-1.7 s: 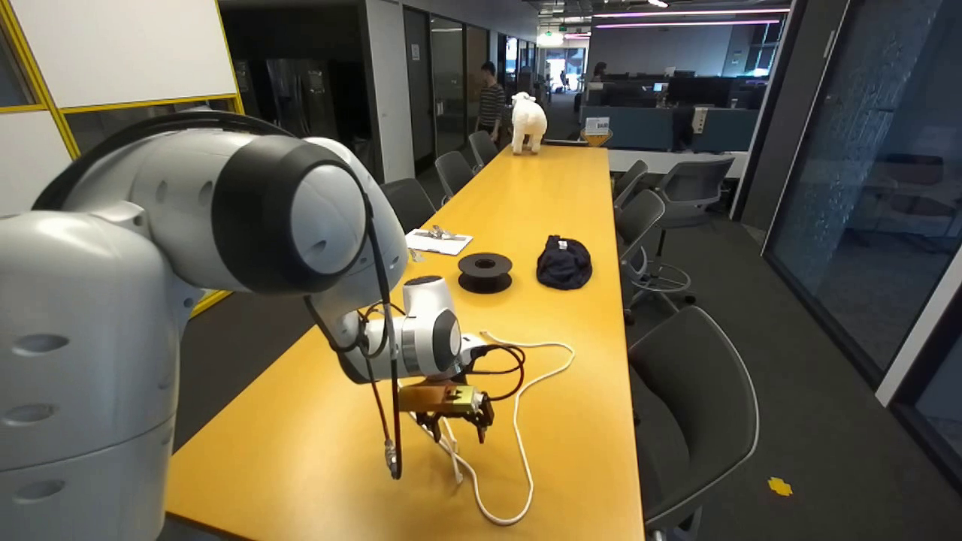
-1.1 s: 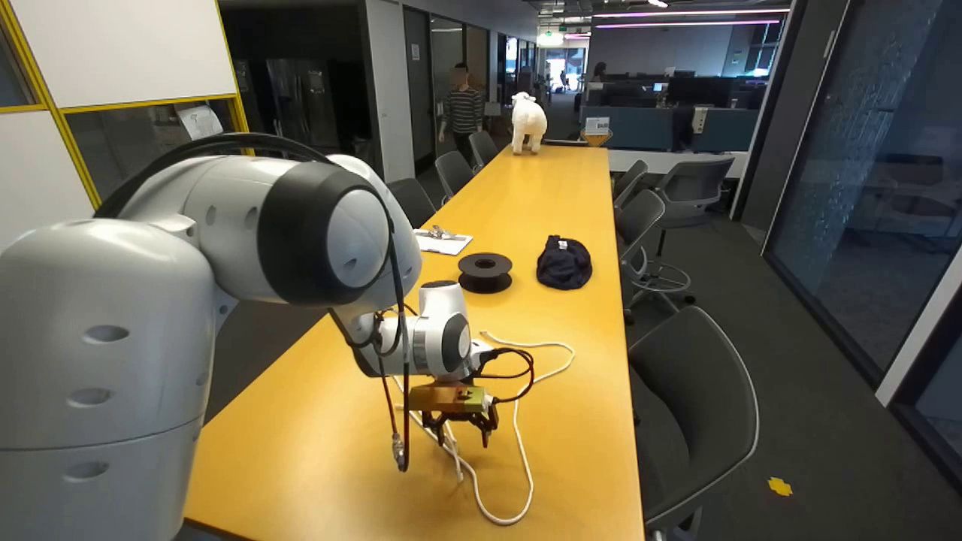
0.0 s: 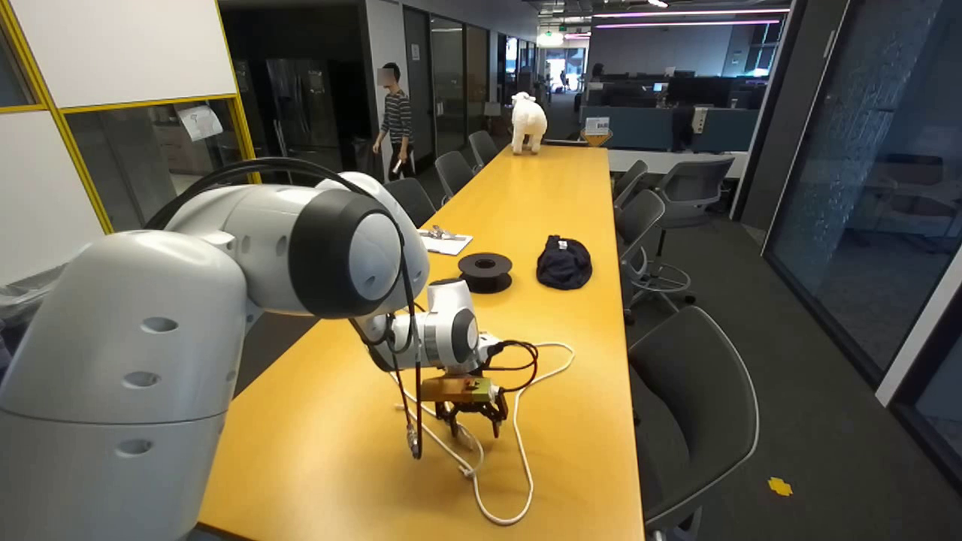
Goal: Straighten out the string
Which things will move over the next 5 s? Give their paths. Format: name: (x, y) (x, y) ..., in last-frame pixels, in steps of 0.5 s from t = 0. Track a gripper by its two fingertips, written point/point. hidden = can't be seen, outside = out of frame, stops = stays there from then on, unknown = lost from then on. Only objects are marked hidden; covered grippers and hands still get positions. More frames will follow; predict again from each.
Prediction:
gripper: (496, 434)/(457, 435) (501, 423)/(464, 425) (505, 417)/(469, 419) (496, 423)/(460, 425) (494, 425)/(457, 427) (502, 424)/(466, 426) (506, 421)/(472, 422) (510, 416)/(479, 416) (514, 411)/(484, 410) (518, 406)/(490, 405) (511, 415)/(483, 411)

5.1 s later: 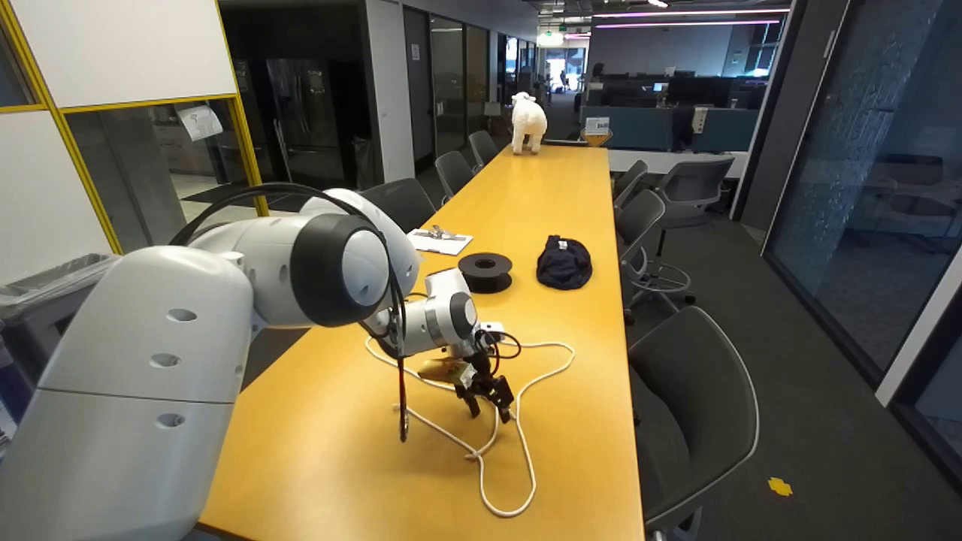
gripper: (506, 420)/(478, 415) (502, 441)/(474, 428) (509, 459)/(480, 436) (500, 460)/(478, 441) (490, 450)/(484, 446) (481, 448)/(480, 447) (492, 451)/(490, 450) (501, 474)/(498, 474) (501, 475)/(498, 475) (504, 470)/(502, 470) (508, 469)/(500, 469)

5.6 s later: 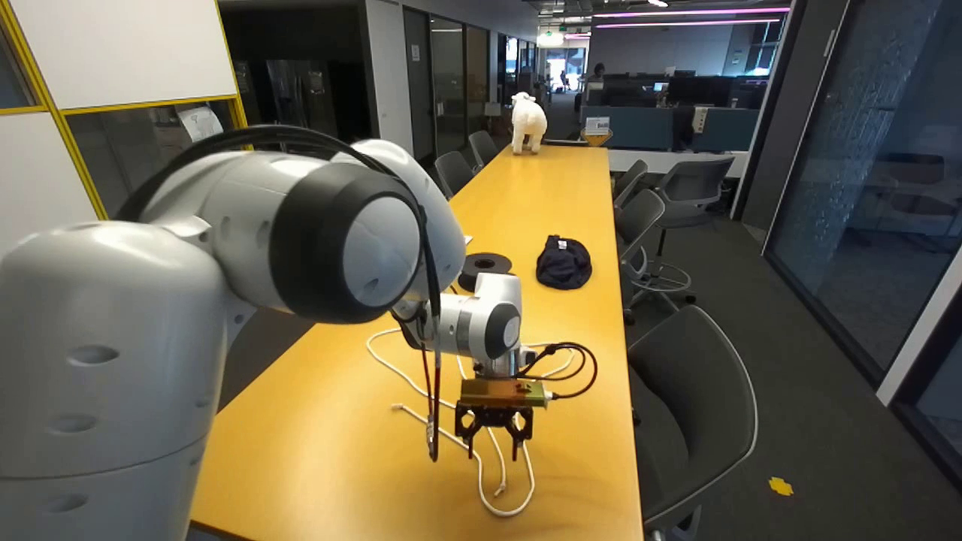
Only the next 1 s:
gripper: (513, 458)/(474, 458) (463, 441)/(414, 433) (428, 414)/(383, 400)

